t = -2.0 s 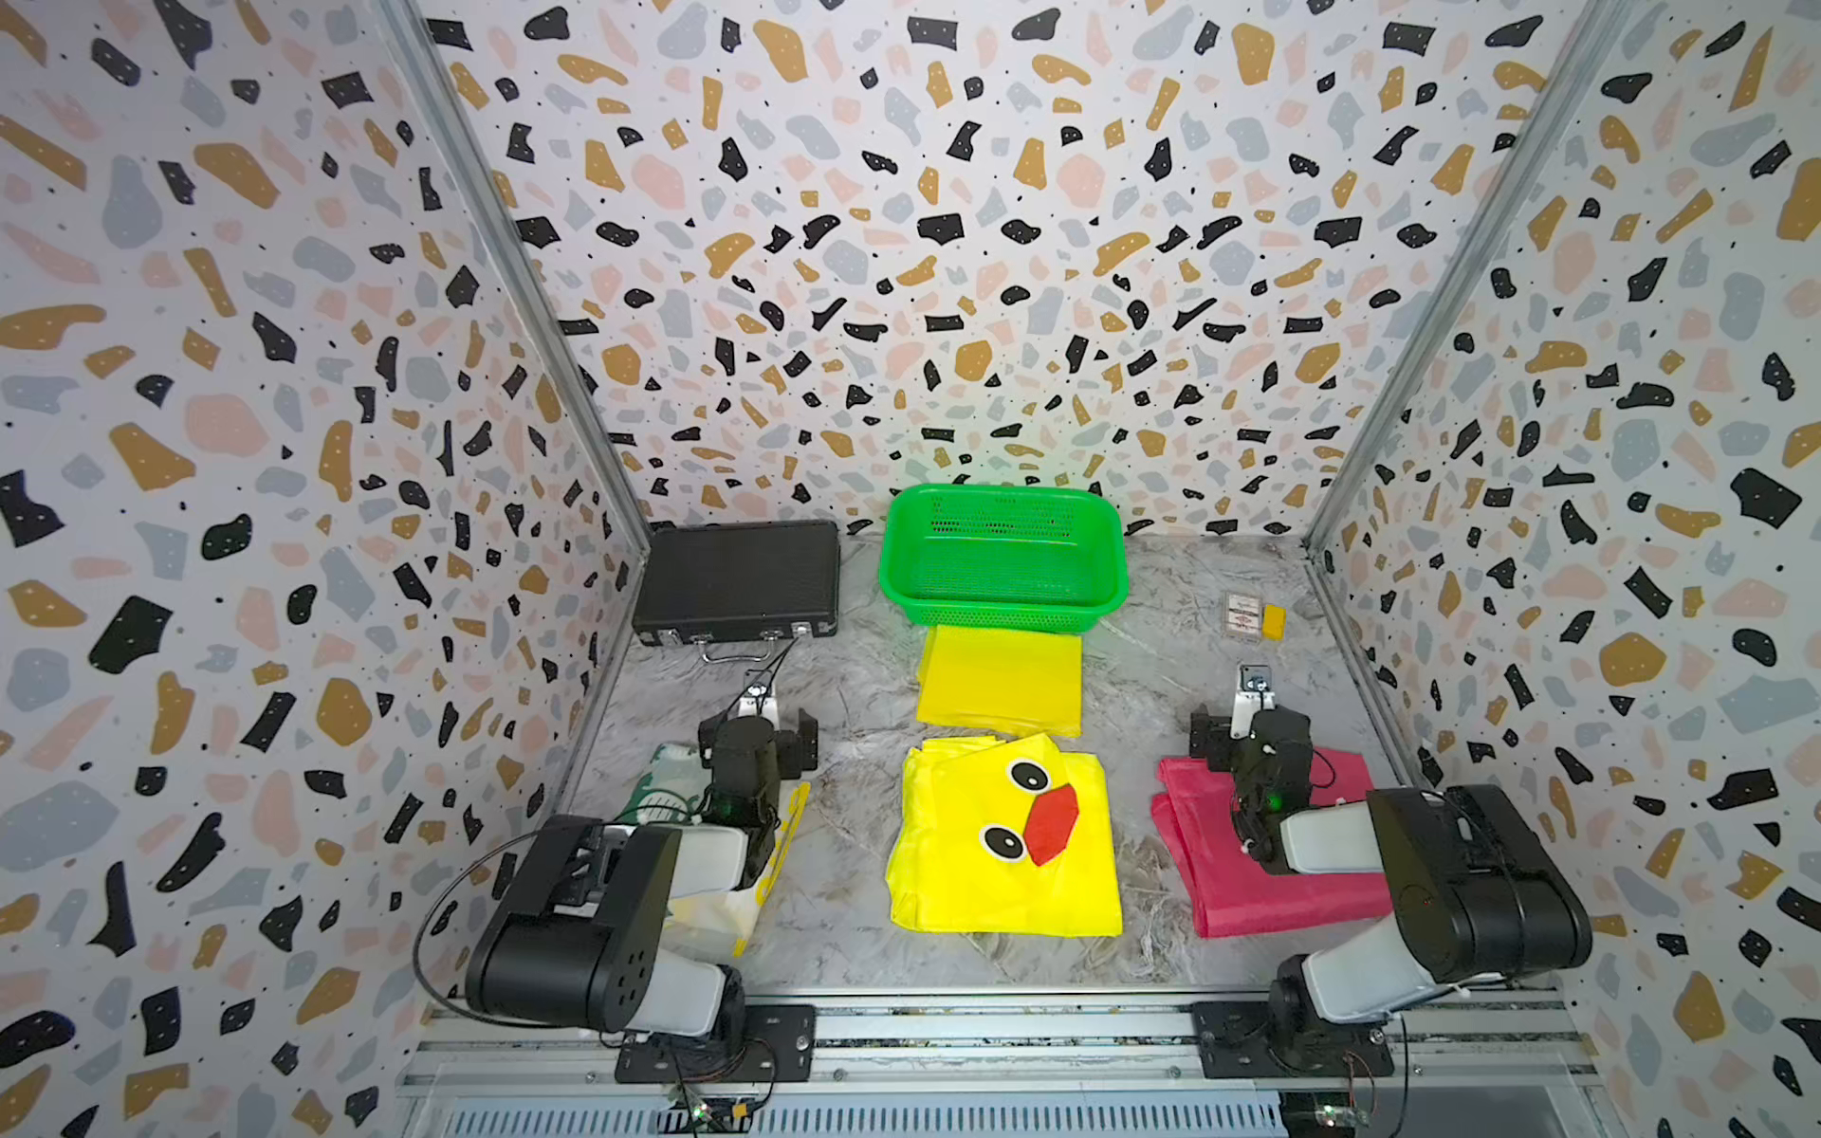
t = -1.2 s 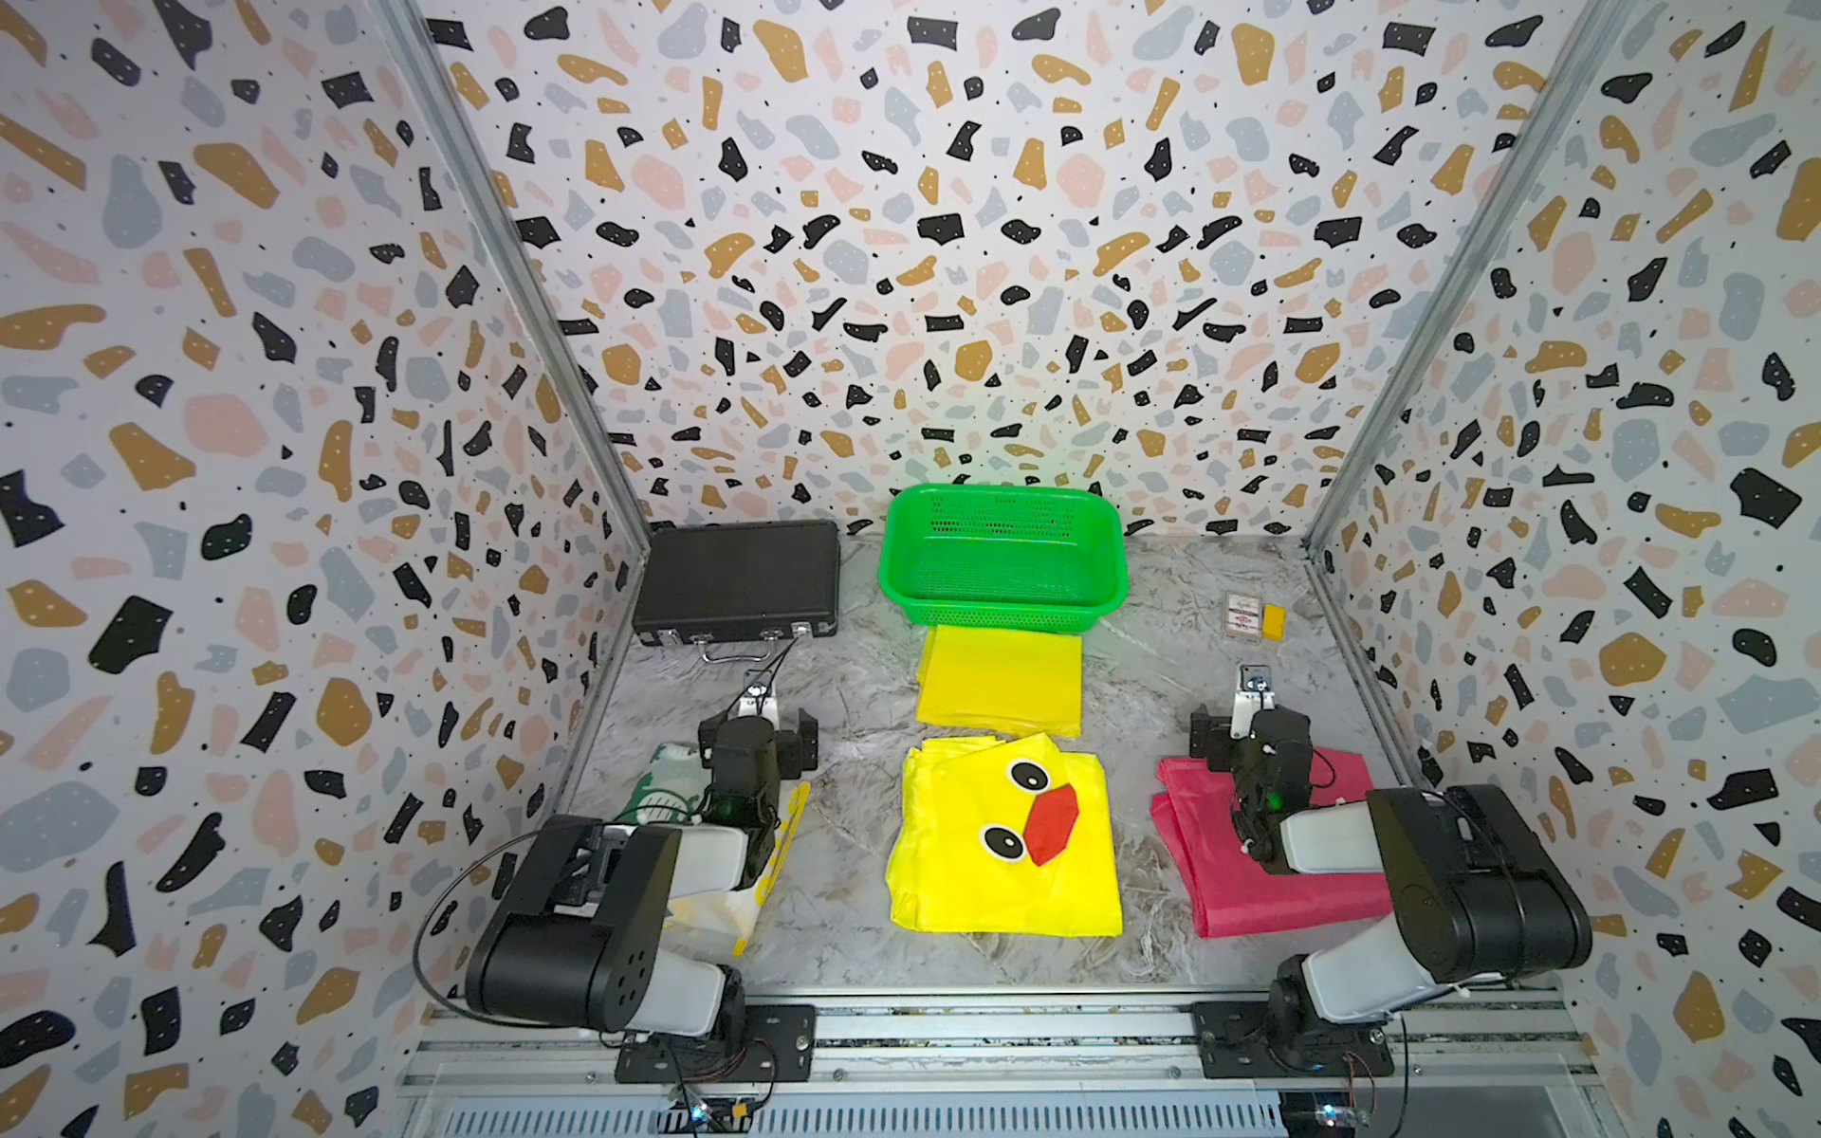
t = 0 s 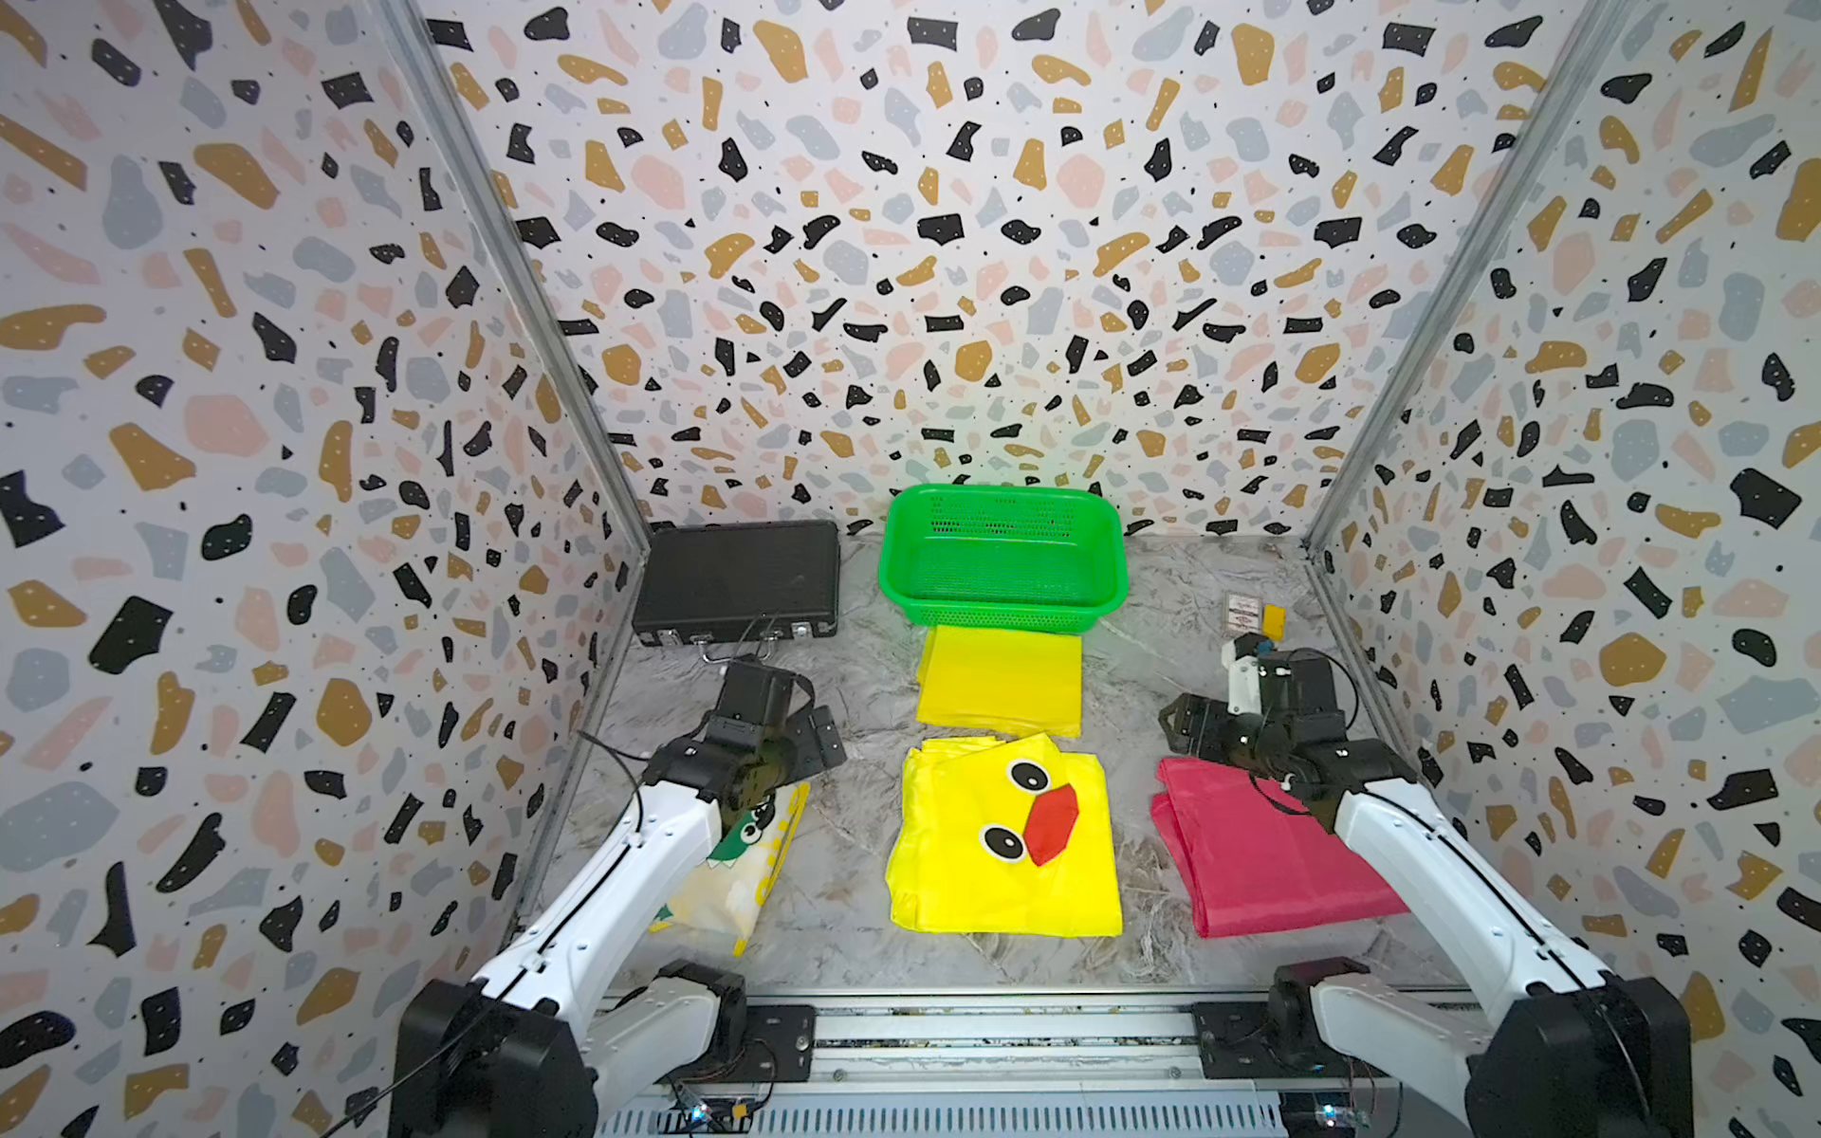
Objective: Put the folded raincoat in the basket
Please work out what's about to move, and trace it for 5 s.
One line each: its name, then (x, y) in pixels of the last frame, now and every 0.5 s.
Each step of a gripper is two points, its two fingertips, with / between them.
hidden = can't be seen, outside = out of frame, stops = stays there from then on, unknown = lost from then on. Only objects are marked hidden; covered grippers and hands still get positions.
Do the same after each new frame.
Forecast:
yellow duck raincoat: (1004, 836) (1004, 836) (1004, 836) (1004, 836) (1004, 836) (1004, 839) (1006, 844) (1006, 839) (1004, 817) (1004, 743) (1004, 643)
robot's left gripper: (765, 760)/(833, 733) (824, 810)/(893, 795) (862, 824)/(925, 816) (881, 838)/(940, 833) (896, 837)/(952, 834) (917, 834)/(950, 832) (934, 836)/(934, 836) (935, 832)/(936, 832) (930, 806)/(930, 806) (938, 728)/(938, 728) (944, 633)/(945, 633)
robot's right gripper: (1160, 712)/(1211, 726) (1108, 792)/(1151, 802) (1100, 831)/(1140, 841) (1089, 829)/(1125, 839) (1073, 824)/(1107, 834) (1078, 830)/(1095, 836) (1089, 844)/(1089, 844) (1097, 844)/(1098, 844) (1092, 804)/(1092, 804) (1087, 731)/(1087, 731) (1083, 637)/(1084, 637)

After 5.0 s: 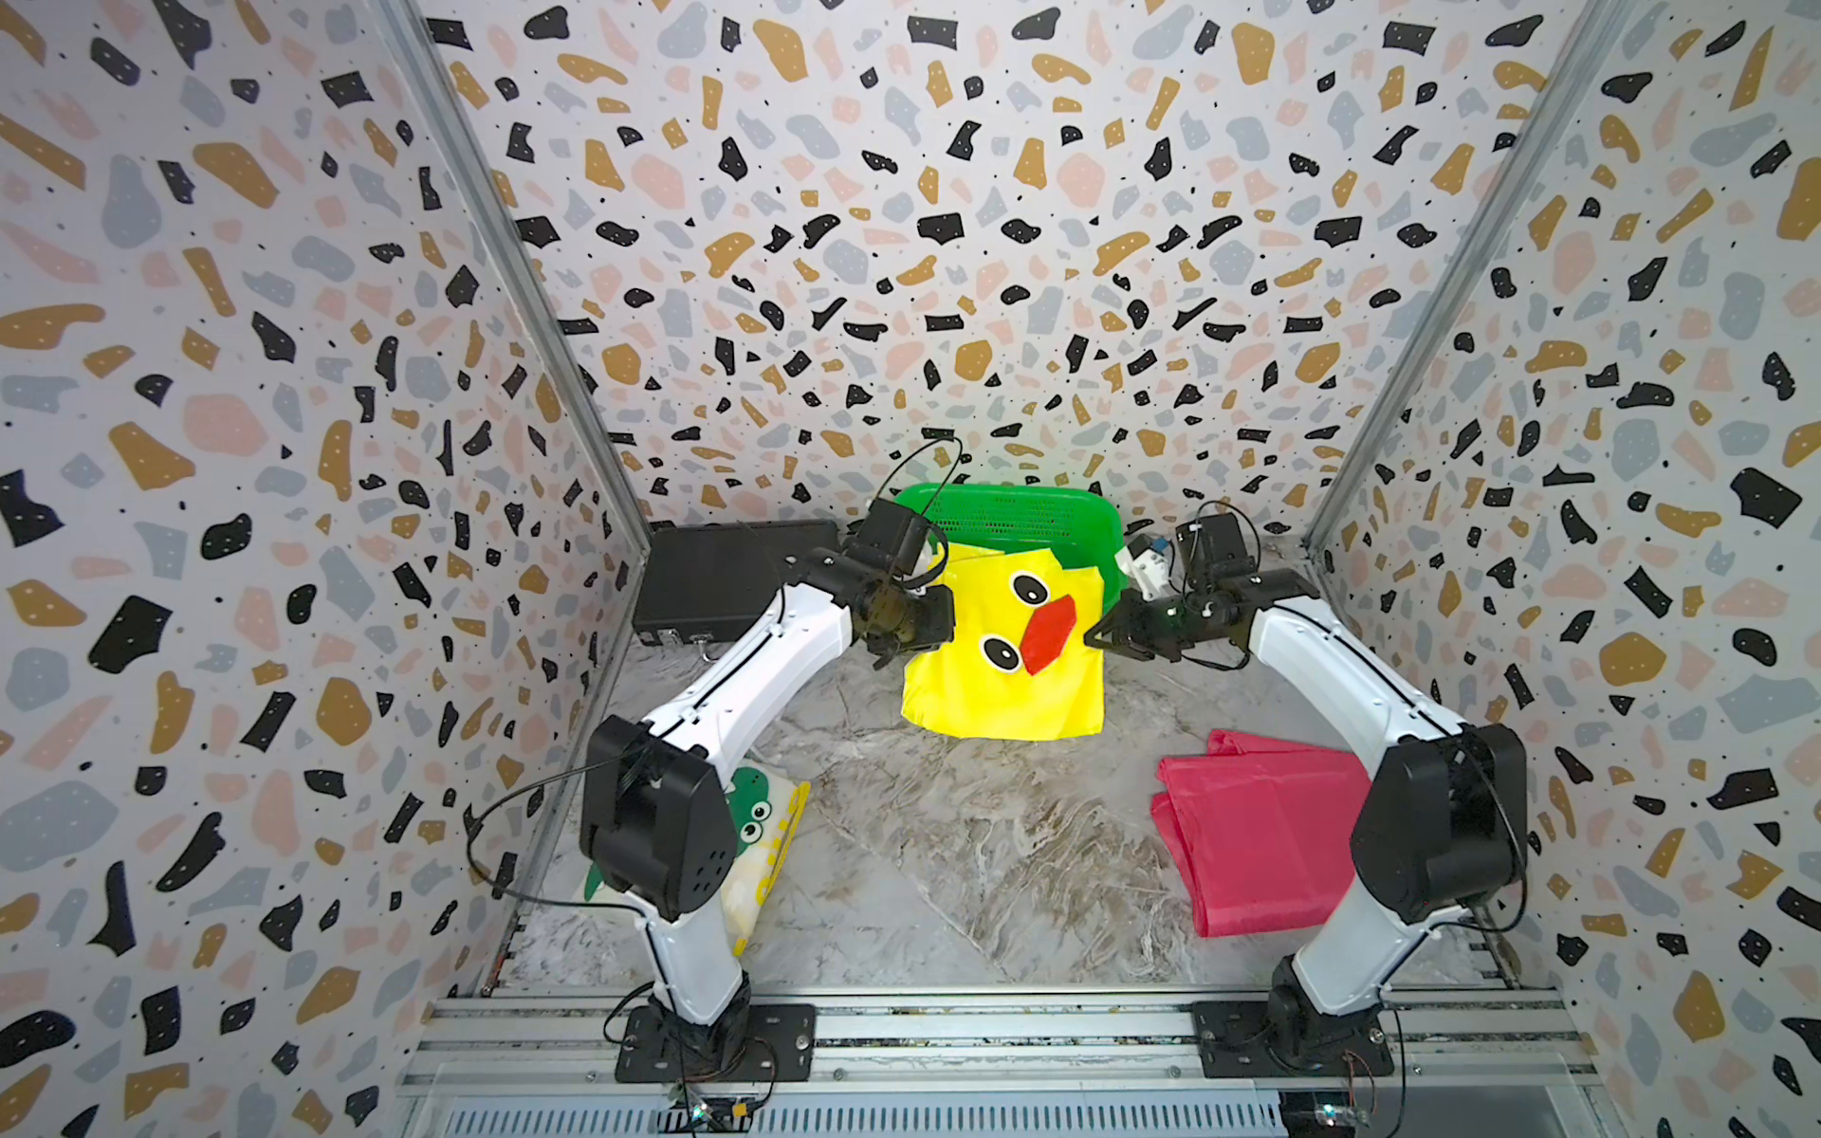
yellow duck raincoat: (1004, 643) (1003, 570) (996, 552) stops
robot's left gripper: (944, 633)/(945, 633) (944, 553)/(944, 553) (934, 539)/(934, 538) (936, 533)/(936, 533) (916, 534)/(946, 520) (900, 526)/(939, 510) (889, 642)/(950, 630) (888, 753)/(953, 751) (896, 753)/(961, 751) (906, 766)/(969, 763) (913, 767)/(976, 764)
robot's right gripper: (1083, 637)/(1084, 637) (1082, 566)/(1082, 567) (1068, 547)/(1068, 547) (1065, 542)/(1065, 542) (1069, 532)/(1085, 545) (1106, 522)/(1127, 533) (1139, 693)/(1169, 699) (1160, 783)/(1197, 791) (1163, 836)/(1204, 848) (1131, 829)/(1165, 838) (1167, 772)/(1202, 782)

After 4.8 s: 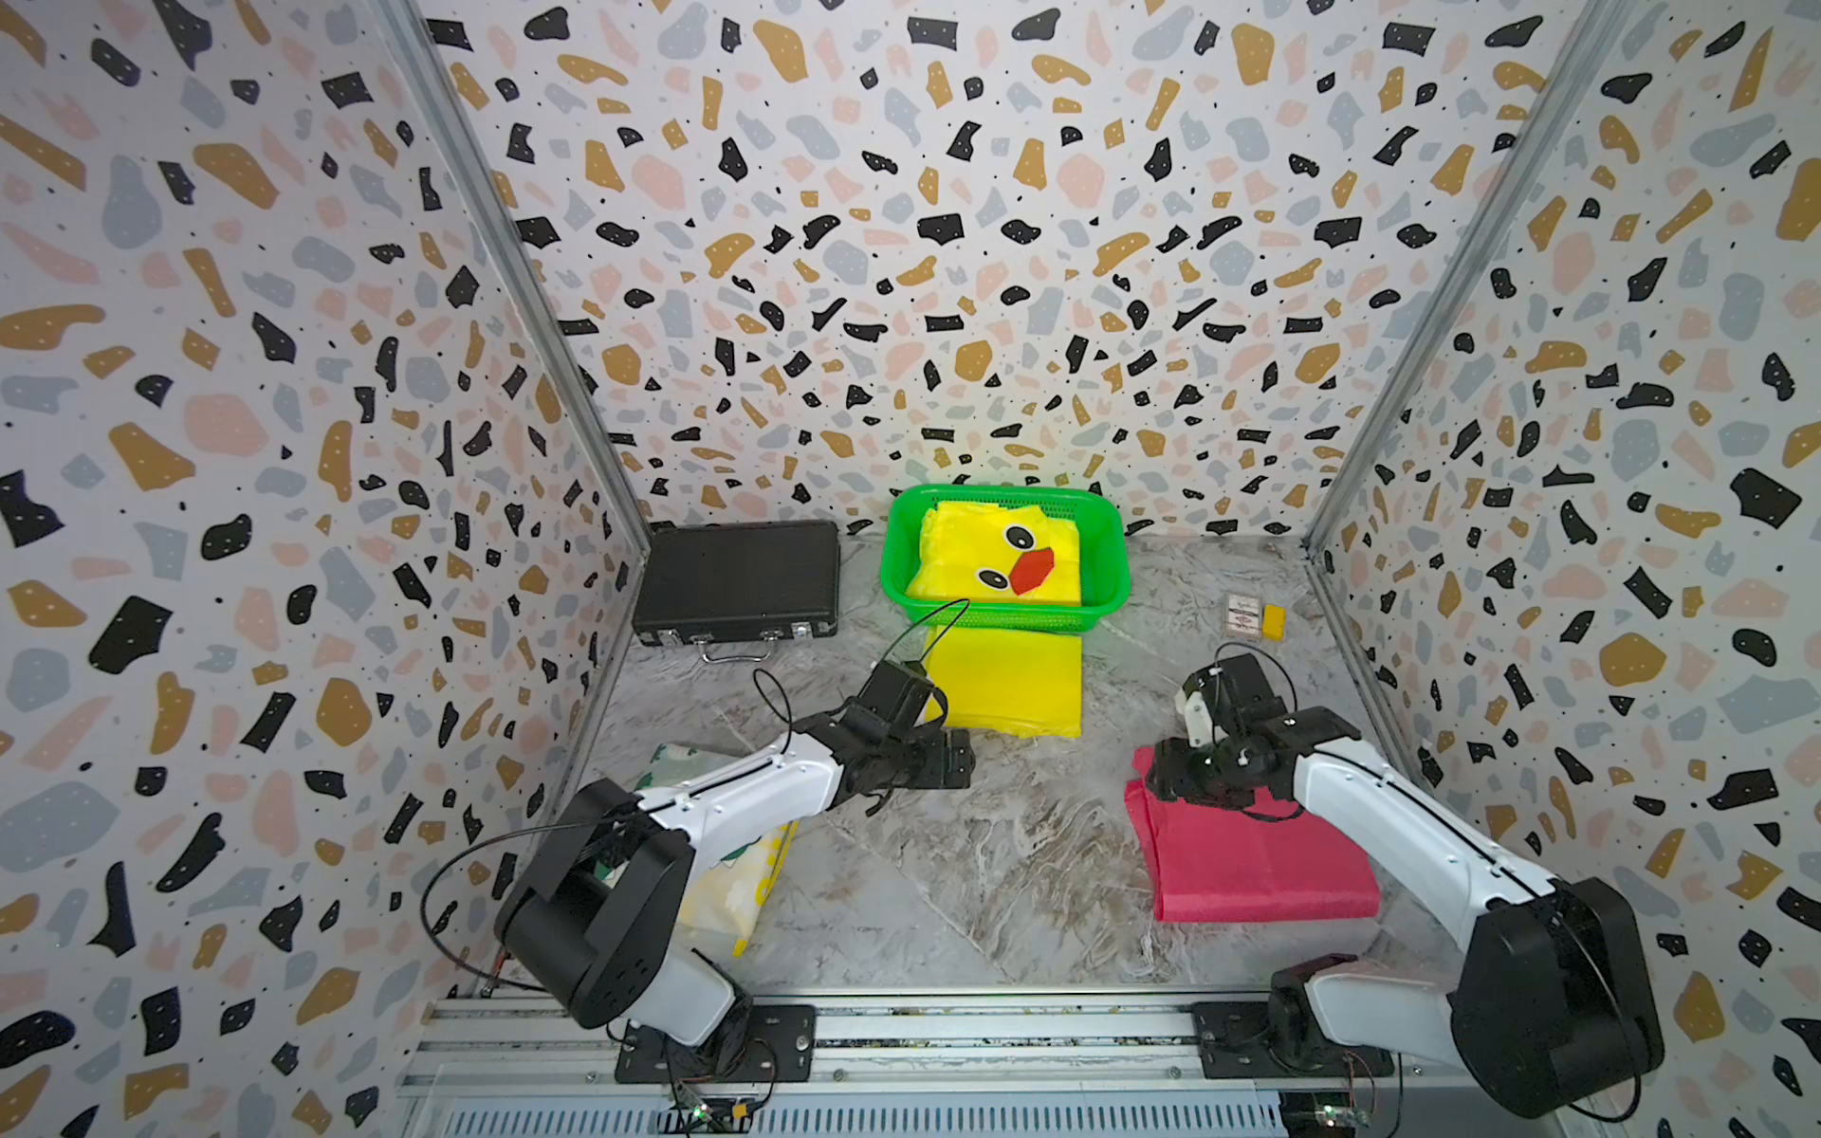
pink raincoat: (1252, 836) (1252, 836) (1201, 834) (1201, 831) (1167, 831) (1144, 833) (1116, 832) (1086, 830) (1061, 828) (1057, 827) (1047, 823)
robot's left gripper: (912, 762)/(975, 760) (918, 761)/(980, 758) (915, 762)/(976, 760) (911, 772)/(972, 770) (902, 798)/(962, 793) (912, 801)/(969, 796) (921, 806)/(978, 800) (922, 809)/(978, 803) (917, 817)/(974, 812) (945, 787)/(1000, 792) (969, 783)/(1016, 787)
robot's right gripper: (1146, 778)/(1184, 785) (1146, 818)/(1177, 829) (1108, 808)/(1141, 816) (1145, 815)/(1178, 822) (1097, 841)/(1128, 849) (1062, 842)/(1093, 848) (1130, 784)/(1164, 790) (1085, 834)/(1114, 839) (1049, 812)/(1086, 819) (1136, 858)/(1197, 878) (1104, 860)/(1156, 884)

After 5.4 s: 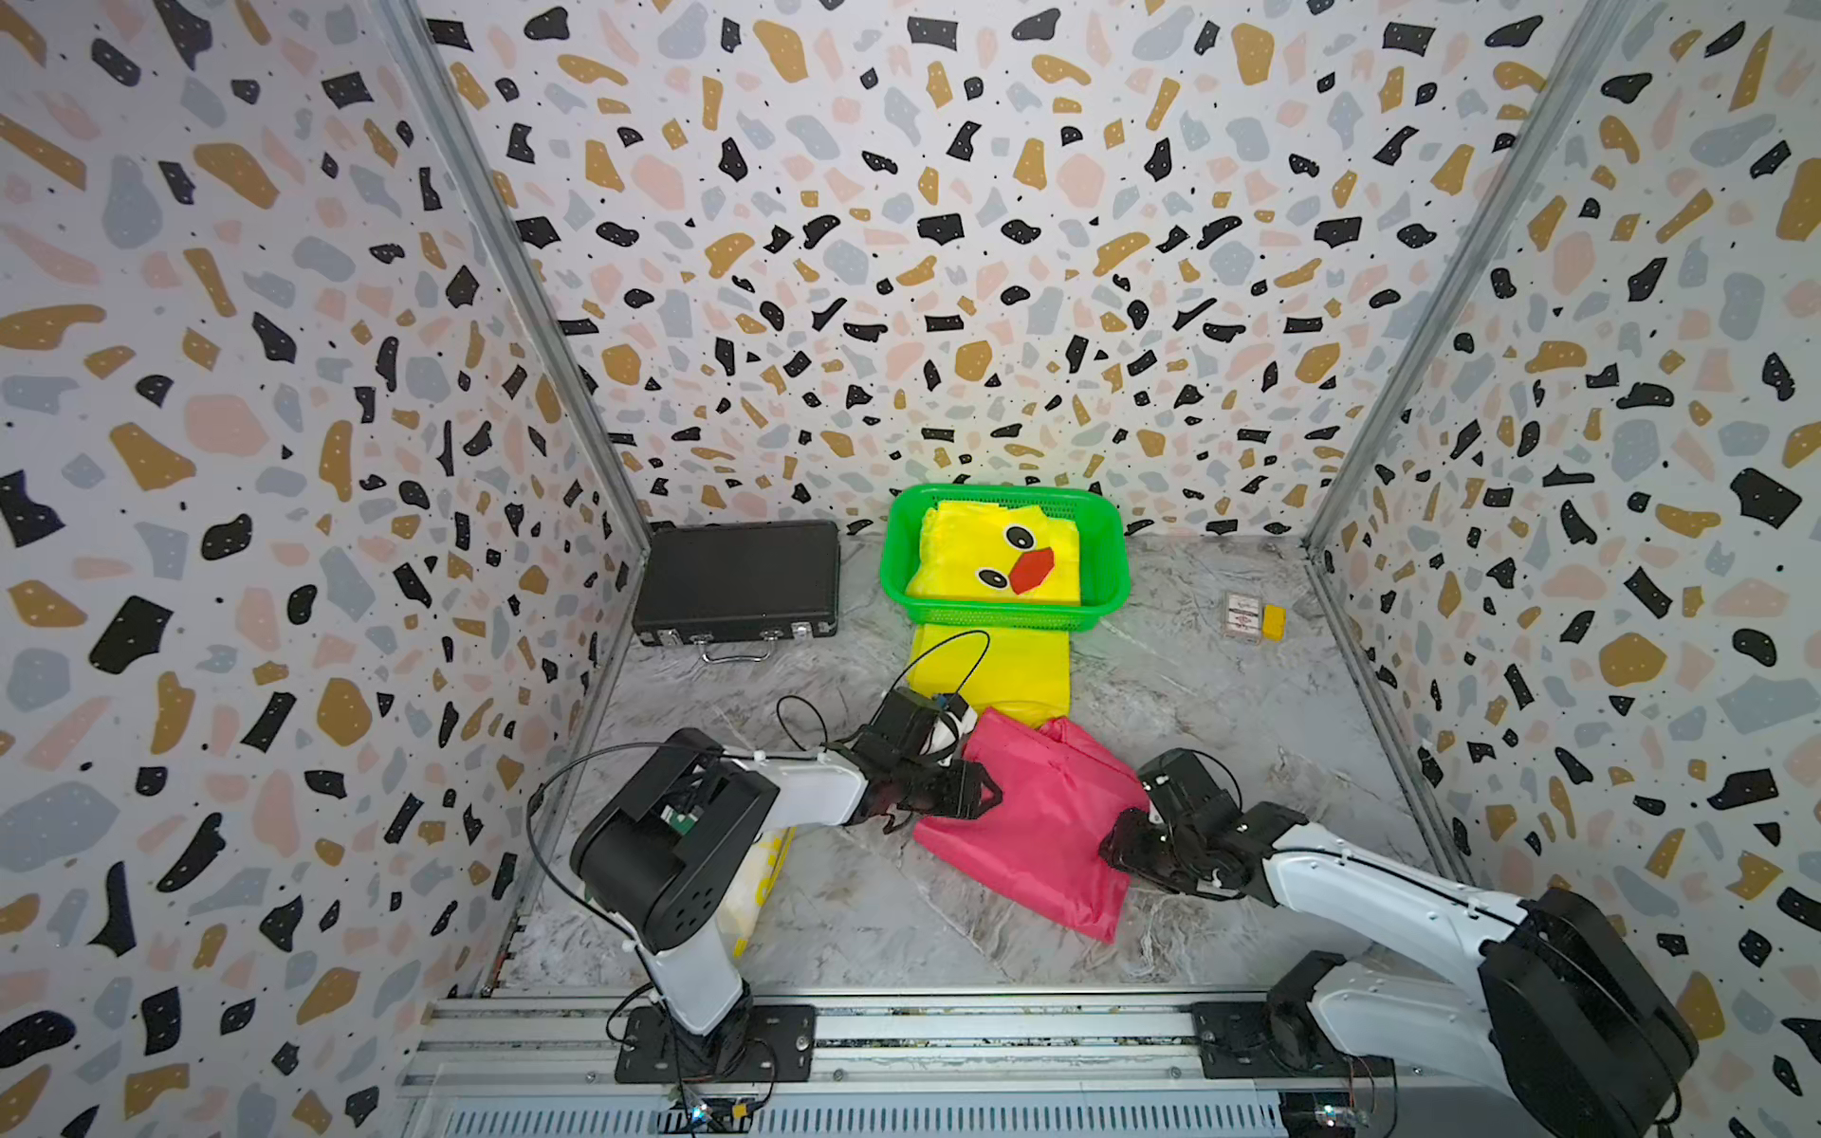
pink raincoat: (1039, 819) (1040, 800) (1041, 781) (1037, 724) (1030, 642) (1023, 560) (1017, 546) (1002, 544) stops
robot's left gripper: (976, 795)/(1001, 797) (985, 815)/(986, 815) (978, 794)/(978, 794) (967, 704)/(967, 704) (958, 611)/(958, 611) (971, 537)/(971, 537) (965, 548)/(966, 547) (946, 543)/(948, 542) (924, 543)/(967, 524) (885, 580)/(939, 563) (816, 693)/(880, 675)
robot's right gripper: (1095, 850)/(1120, 863) (1117, 861)/(1119, 862) (1116, 816)/(1118, 817) (1101, 714)/(1102, 715) (1075, 621)/(1076, 622) (1081, 550)/(1082, 550) (1082, 557)/(1082, 558) (1073, 546)/(1082, 554) (1083, 532)/(1098, 544) (1100, 558)/(1119, 568) (1089, 705)/(1112, 712)

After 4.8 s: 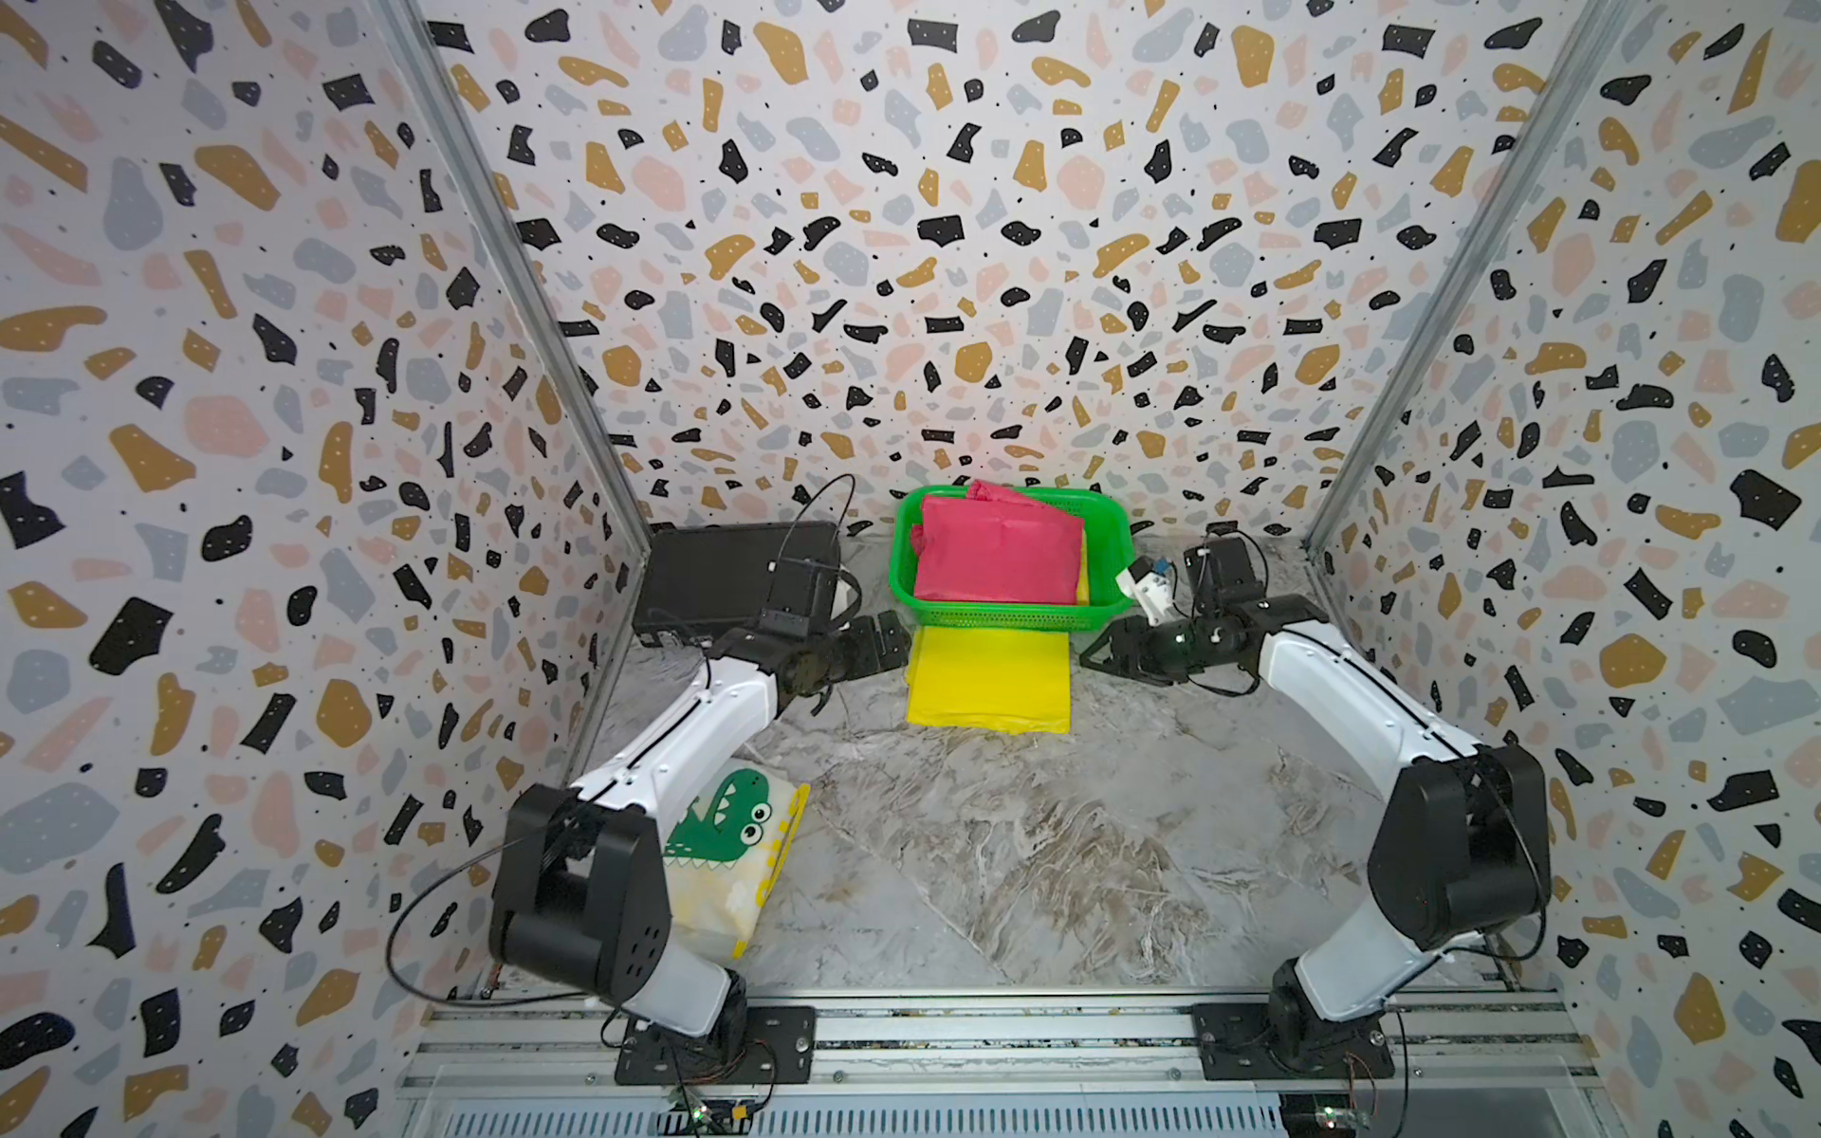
green and cream dinosaur raincoat: (697, 848) (697, 848) (697, 848) (693, 848) (679, 846) (667, 842) (706, 837) (778, 830) stops
robot's left gripper: (848, 655)/(908, 637) (786, 753)/(852, 729) (755, 799)/(823, 766) (781, 819)/(844, 785) (748, 832)/(815, 796) (715, 807)/(787, 770) (766, 826)/(829, 790) (882, 765)/(943, 741) (744, 755)/(817, 724) (720, 776)/(788, 738) (713, 787)/(779, 745)
robot's right gripper: (1080, 656)/(1102, 662) (1082, 764)/(1103, 771) (1078, 800)/(1102, 807) (1074, 751)/(1107, 760) (1057, 747)/(1085, 757) (1069, 781)/(1094, 789) (1078, 810)/(1102, 817) (1073, 804)/(1101, 812) (1011, 788)/(1044, 800) (890, 794)/(929, 805) (824, 817)/(865, 823)

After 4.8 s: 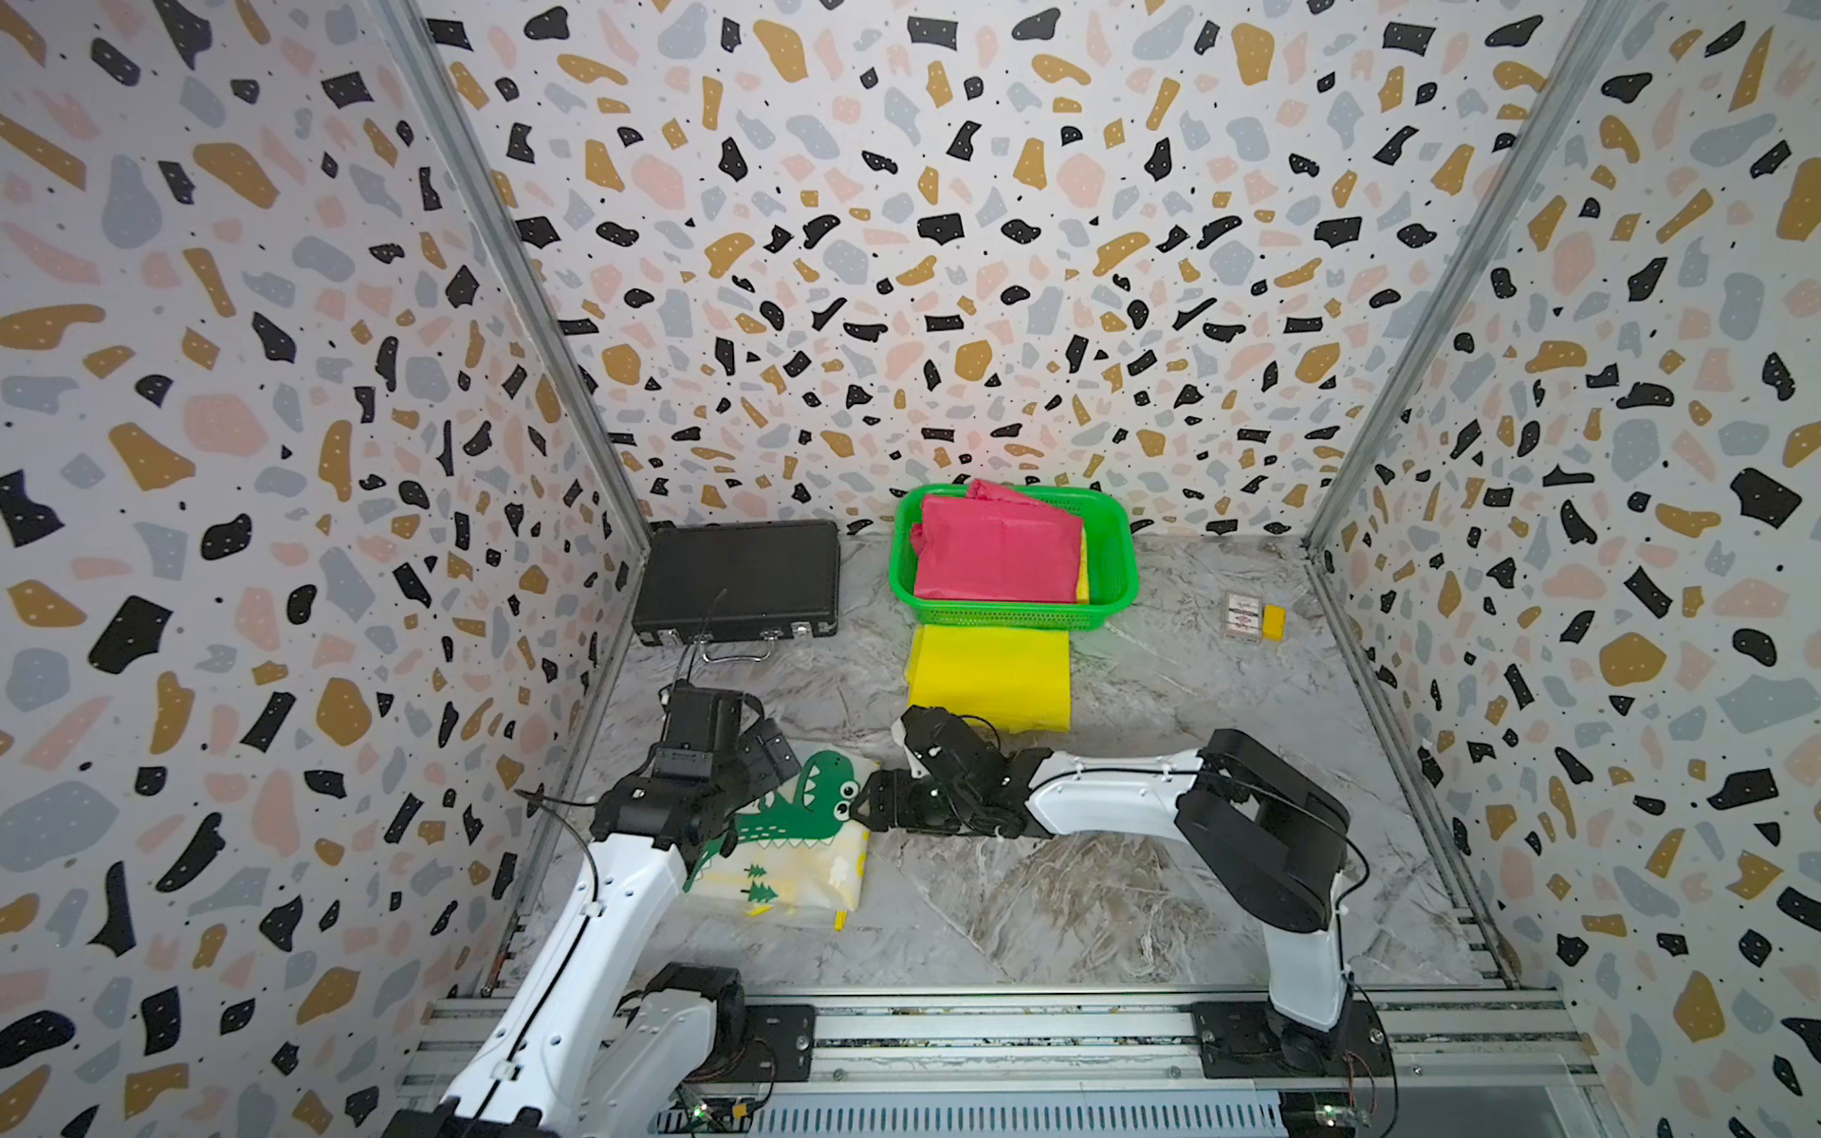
green and cream dinosaur raincoat: (785, 834) (782, 831) (868, 807) (946, 817) (970, 825) (966, 825) (965, 824) (975, 822) (1005, 776) (1044, 678) (1044, 572)
robot's left gripper: (714, 787)/(781, 745) (714, 785)/(780, 743) (738, 790)/(800, 749) (812, 809)/(869, 782) (853, 804)/(912, 793) (867, 815)/(926, 809) (894, 803)/(934, 801) (934, 803)/(936, 803) (963, 783)/(966, 783) (1011, 659)/(1015, 659) (1003, 549)/(1007, 548)
robot's right gripper: (843, 811)/(883, 818) (818, 815)/(850, 819) (899, 805)/(919, 808) (1018, 820)/(1049, 819) (1048, 839)/(1095, 847) (1029, 842)/(1074, 855) (1001, 842)/(1037, 853) (1016, 842)/(1029, 845) (1045, 828)/(1053, 828) (1090, 703)/(1097, 704) (1087, 584)/(1092, 586)

